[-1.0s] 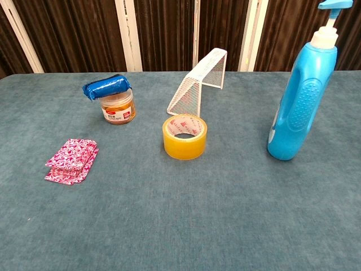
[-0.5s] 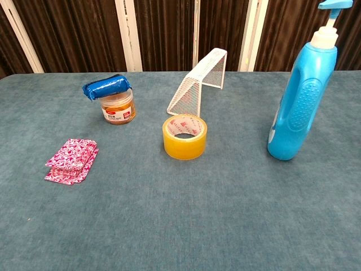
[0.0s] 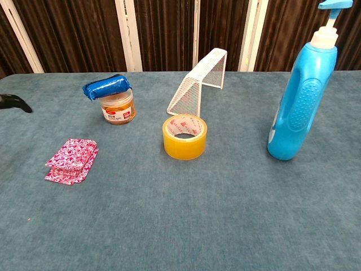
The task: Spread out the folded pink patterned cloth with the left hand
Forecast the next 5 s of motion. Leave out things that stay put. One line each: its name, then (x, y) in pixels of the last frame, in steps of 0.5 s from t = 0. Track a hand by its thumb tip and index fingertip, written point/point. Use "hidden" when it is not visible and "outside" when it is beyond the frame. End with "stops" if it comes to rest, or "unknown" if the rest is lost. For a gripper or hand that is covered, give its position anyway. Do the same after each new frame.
pink patterned card packet: (72, 156) (72, 156) (72, 156) (77, 158) (94, 148) (117, 167) stops
left robot hand: (0, 148)/(32, 112) (48, 168)/(77, 128) (56, 176)/(87, 134) (63, 175)/(87, 140) (81, 168)/(108, 129) (105, 186)/(132, 148) (94, 184)/(126, 138) (69, 175)/(100, 133) (64, 178)/(90, 142) (67, 177)/(91, 146) (69, 173)/(94, 141)

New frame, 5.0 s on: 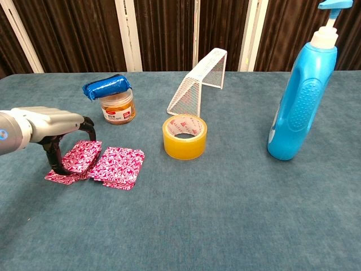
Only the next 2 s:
pink patterned card packet: (81, 157) (88, 167) (133, 177) (164, 179) (167, 180)
left robot hand: (69, 173)/(94, 141) (78, 187)/(110, 150) (116, 195)/(149, 159) (147, 196)/(178, 161) (132, 182)/(171, 131)

